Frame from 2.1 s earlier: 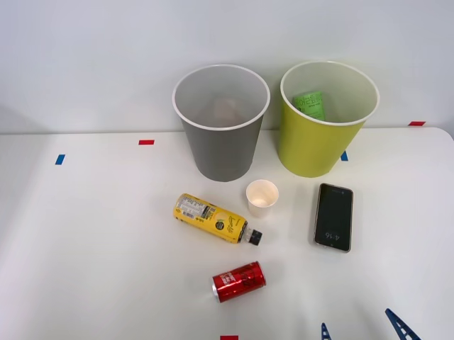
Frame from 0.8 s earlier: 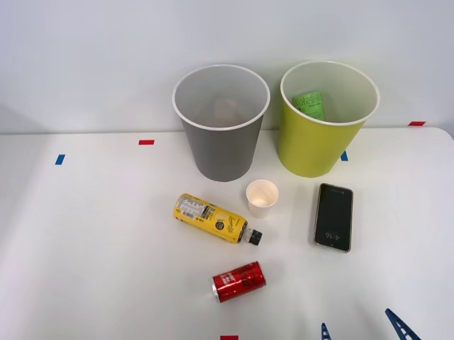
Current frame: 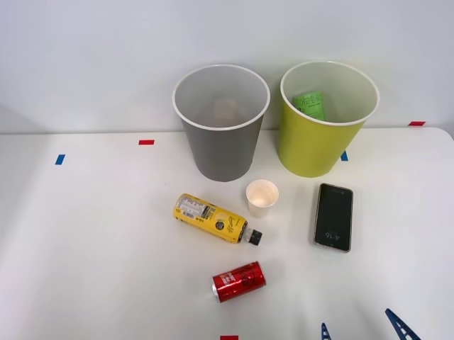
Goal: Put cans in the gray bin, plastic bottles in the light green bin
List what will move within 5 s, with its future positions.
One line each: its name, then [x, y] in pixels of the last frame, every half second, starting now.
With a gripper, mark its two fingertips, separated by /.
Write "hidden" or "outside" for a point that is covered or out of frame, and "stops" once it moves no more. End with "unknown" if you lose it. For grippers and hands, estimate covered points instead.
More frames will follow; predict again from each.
robot's right gripper: [327, 327]/[386, 314] [327, 327]/[386, 314] [326, 331]/[385, 318] [322, 311]/[370, 283] [318, 311]/[355, 270] [343, 323]/[358, 267] [348, 331]/[334, 267] outside/[288, 291] outside/[255, 288] [274, 332]/[239, 281] [262, 321]/[230, 274]

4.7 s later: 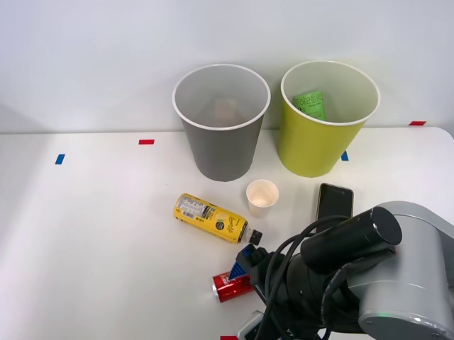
red soda can: [239, 282] [239, 282] [239, 282] [239, 282] [239, 282] [239, 284] [212, 273] [187, 243] [184, 182] [195, 114] [208, 61]
robot's right gripper: [267, 329]/[233, 280] [262, 320]/[229, 273] [250, 315]/[221, 269] [244, 312]/[216, 269] [242, 303]/[217, 267] [231, 287]/[227, 282] [205, 277]/[205, 276] [170, 241]/[170, 240] [166, 178]/[166, 177] [177, 97]/[178, 96] [199, 44]/[200, 44]

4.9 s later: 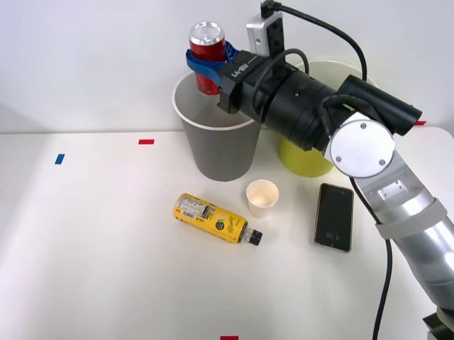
red soda can: [208, 58] [208, 79] [208, 101] [209, 115] [212, 126] [212, 131] stops
robot's right gripper: [197, 46]/[198, 46] [198, 39]/[198, 38] [187, 43]/[205, 34] [182, 60]/[221, 36] [224, 95]/[267, 70] [283, 136]/[332, 117] [332, 177]/[385, 169] [356, 200]/[416, 199] [364, 208]/[427, 206] [367, 230]/[424, 233] [367, 284]/[431, 275]

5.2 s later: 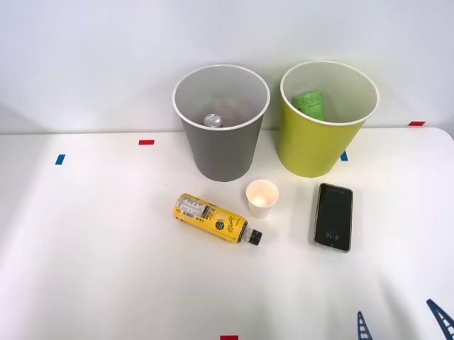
robot's right gripper: [364, 312]/[429, 302] outside/[401, 333] outside/[386, 338] stops

